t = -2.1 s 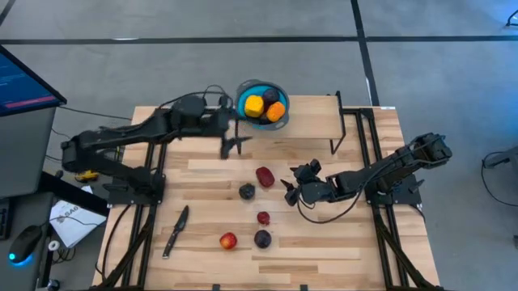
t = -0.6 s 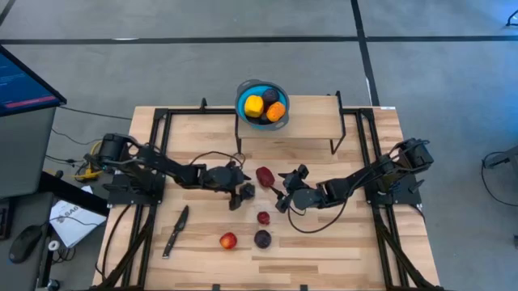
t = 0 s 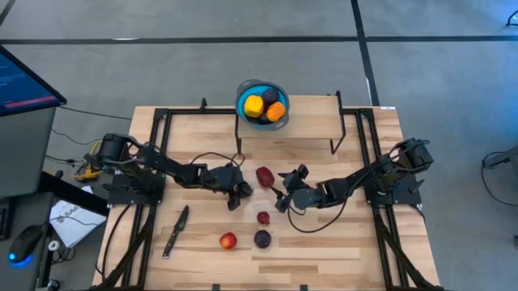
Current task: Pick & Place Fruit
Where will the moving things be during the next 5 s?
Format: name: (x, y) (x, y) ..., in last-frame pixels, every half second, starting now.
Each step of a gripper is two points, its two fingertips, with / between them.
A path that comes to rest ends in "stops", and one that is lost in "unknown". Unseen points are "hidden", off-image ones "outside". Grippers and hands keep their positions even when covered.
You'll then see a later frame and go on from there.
dark mangosteen with green cap: (244, 191) (245, 183) (241, 180) (240, 176) (240, 178) (244, 170) (248, 162) (253, 134) (257, 110) stops
robot's left gripper: (247, 185)/(250, 194) (251, 177)/(249, 189) (247, 172)/(244, 187) (246, 167)/(244, 183) (245, 167)/(243, 183) (247, 163)/(243, 186) (230, 149)/(231, 171) (229, 162)/(230, 179) stops
robot's right gripper: (270, 186)/(278, 175) (263, 188)/(270, 176) (253, 185)/(258, 165) (246, 192)/(248, 166) (242, 189)/(244, 169) (241, 189)/(242, 175) (249, 185)/(252, 173) (253, 120)/(260, 110) (253, 111)/(261, 102) (255, 112)/(262, 103) (254, 117)/(261, 108)

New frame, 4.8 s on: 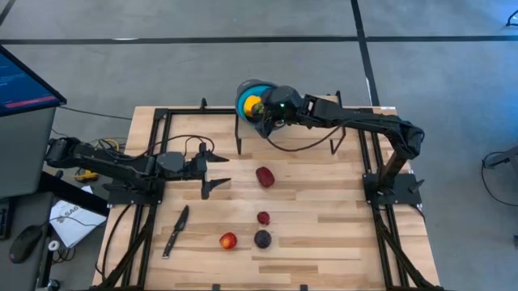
dark red oblong fruit: (265, 177) (265, 177) (265, 177) (265, 177) (265, 177) (265, 177) (265, 177) (265, 177) (250, 174) (239, 172) (237, 172)
robot's left gripper: (230, 161)/(231, 178) (230, 160)/(231, 178) (230, 160)/(231, 178) (230, 160)/(231, 178) (228, 166)/(229, 183) (234, 170)/(235, 186) (248, 175)/(247, 191) (251, 175)/(251, 191) (251, 170)/(250, 186) (248, 172)/(248, 188) (238, 162)/(239, 179)
robot's right gripper: (256, 115)/(263, 106) (254, 117)/(262, 107) (255, 118)/(264, 105) (248, 129)/(256, 111) (264, 185)/(270, 169) (274, 188)/(280, 173) (259, 192)/(262, 177) (271, 191)/(275, 176) (257, 191)/(259, 178) stops

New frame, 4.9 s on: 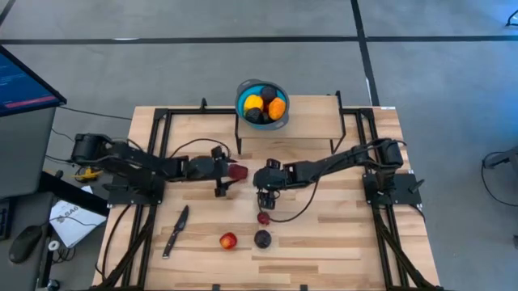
dark red oblong fruit: (237, 172) (237, 173) (238, 170) (240, 147) (244, 91) stops
robot's left gripper: (237, 162)/(239, 179) (239, 167)/(238, 185) (237, 171)/(238, 182) (243, 131)/(246, 145) (240, 88)/(248, 98) (243, 89)/(252, 101) (239, 85)/(248, 98) (233, 116)/(236, 133) (227, 177)/(224, 193) stops
robot's right gripper: (257, 193)/(259, 180) (257, 195)/(259, 181) (277, 199)/(280, 186) (283, 196)/(288, 183) (272, 193)/(277, 181) (272, 193)/(277, 181) (272, 189)/(277, 177) (275, 190)/(279, 177) (269, 224)/(267, 209) (265, 225)/(261, 209) (261, 222)/(259, 211)

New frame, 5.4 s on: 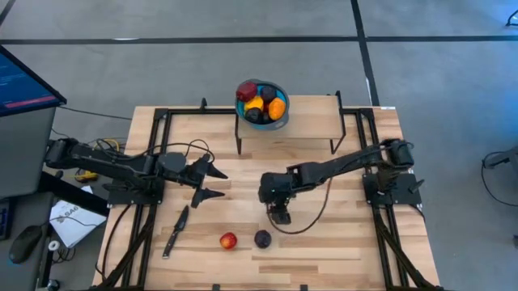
small red plum: (276, 217) (277, 215) (277, 215) (277, 213) (277, 213) (279, 205) hidden hidden hidden hidden hidden
robot's right gripper: (267, 214)/(265, 207) (288, 220)/(288, 208) (283, 228)/(286, 211) (280, 221)/(283, 207) (273, 221)/(275, 208) (278, 215)/(278, 206) (267, 166)/(270, 155) (262, 117)/(262, 106) (267, 118)/(266, 105) (267, 118)/(267, 103) (270, 121)/(269, 109)

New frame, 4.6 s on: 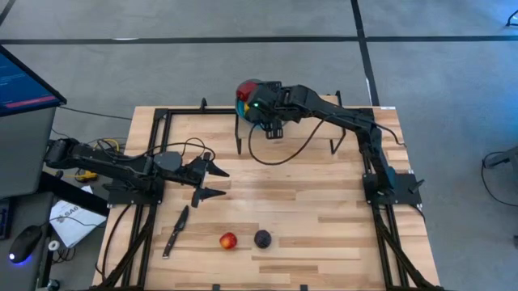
red-yellow apple: (228, 241) (228, 241) (228, 241) (228, 241) (228, 241) (228, 241) (228, 241) (228, 241) (228, 242) (229, 241) (234, 222)
robot's left gripper: (229, 177)/(226, 193) (229, 177)/(226, 193) (229, 177)/(226, 193) (229, 181)/(225, 197) (226, 192)/(220, 209) (225, 213)/(223, 228) (222, 231)/(223, 244) (231, 234)/(218, 251) (234, 232)/(220, 248) (231, 235)/(222, 246) (234, 221)/(228, 232)
robot's right gripper: (266, 118)/(266, 103) (269, 121)/(268, 111) (272, 116)/(272, 110) (269, 157)/(268, 147) (273, 208)/(273, 203) (269, 209)/(269, 205) (268, 212)/(268, 207) stops

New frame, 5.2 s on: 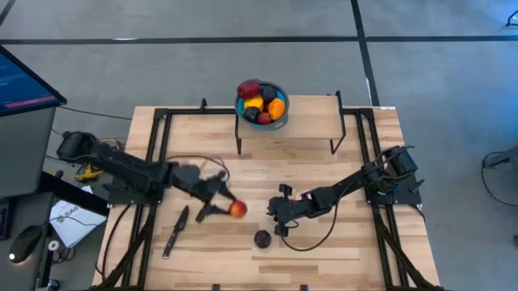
red-yellow apple: (237, 209) (251, 140) (258, 111) (262, 93) (263, 98) stops
robot's left gripper: (237, 202)/(232, 214) (248, 134)/(247, 145) (260, 87)/(264, 91) (257, 92)/(261, 95) (256, 92)/(262, 96) (257, 90)/(261, 98) (247, 140)/(245, 155) (228, 168)/(228, 180) (228, 187)/(227, 197) stops
robot's right gripper: (267, 214)/(268, 209) (265, 211)/(266, 206) (263, 209)/(264, 205) (262, 210)/(263, 206) (262, 210)/(263, 206) (262, 210)/(263, 205) (261, 208)/(261, 203) (274, 242)/(270, 223) (265, 250)/(258, 231) (265, 250)/(259, 233) (261, 237)/(257, 221)

